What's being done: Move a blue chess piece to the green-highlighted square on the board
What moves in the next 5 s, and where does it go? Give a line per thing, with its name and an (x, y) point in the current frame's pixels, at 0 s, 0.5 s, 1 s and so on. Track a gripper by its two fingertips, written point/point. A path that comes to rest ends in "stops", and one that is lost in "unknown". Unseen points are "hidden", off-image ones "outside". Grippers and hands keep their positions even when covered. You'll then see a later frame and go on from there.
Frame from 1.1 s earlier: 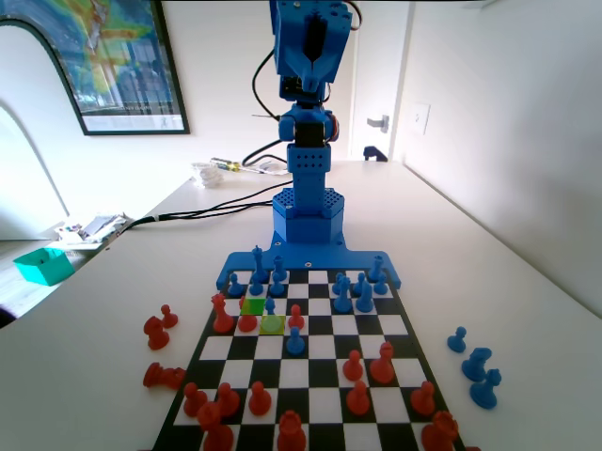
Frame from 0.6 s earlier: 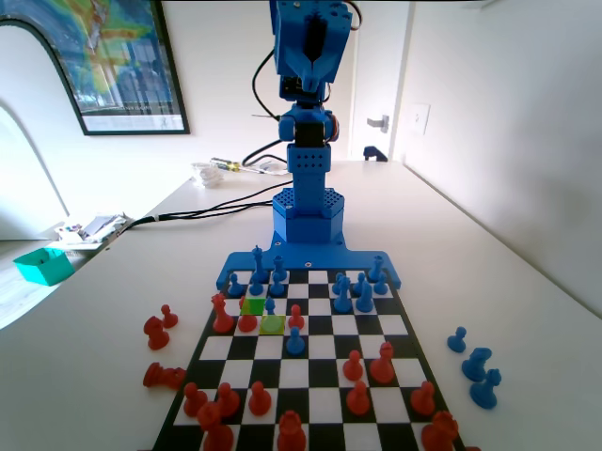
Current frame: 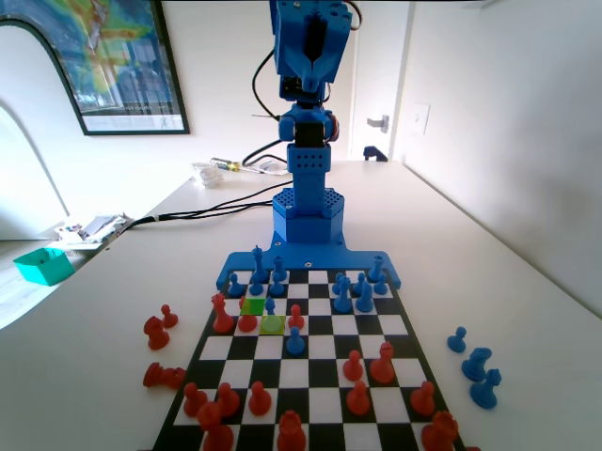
gripper: (303, 113)/(303, 113) (305, 114)/(305, 114) (296, 146)/(296, 146) (261, 228)/(261, 228) (264, 276)/(269, 272) (267, 293)/(279, 284) (266, 312)/(279, 302) (265, 329)/(279, 317) (272, 334)/(286, 322) (274, 334)/(285, 324) (272, 337)/(275, 334)

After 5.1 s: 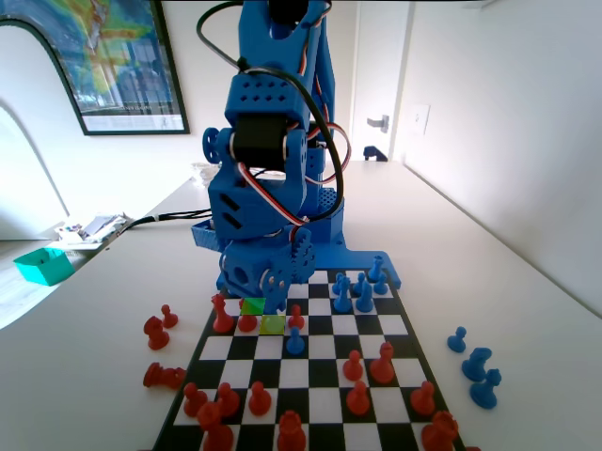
blue chess piece: (273, 315) (273, 286) (246, 264) (242, 275) (251, 289) (251, 297) stops
gripper: (272, 337)/(274, 334) (273, 306)/(276, 303) (246, 284)/(249, 281) (240, 295)/(243, 293) (248, 310)/(251, 309) (246, 316)/(250, 314) (247, 311)/(261, 302) (238, 254)/(239, 253) (261, 172)/(261, 172) (303, 133)/(303, 133) (305, 126)/(305, 126)

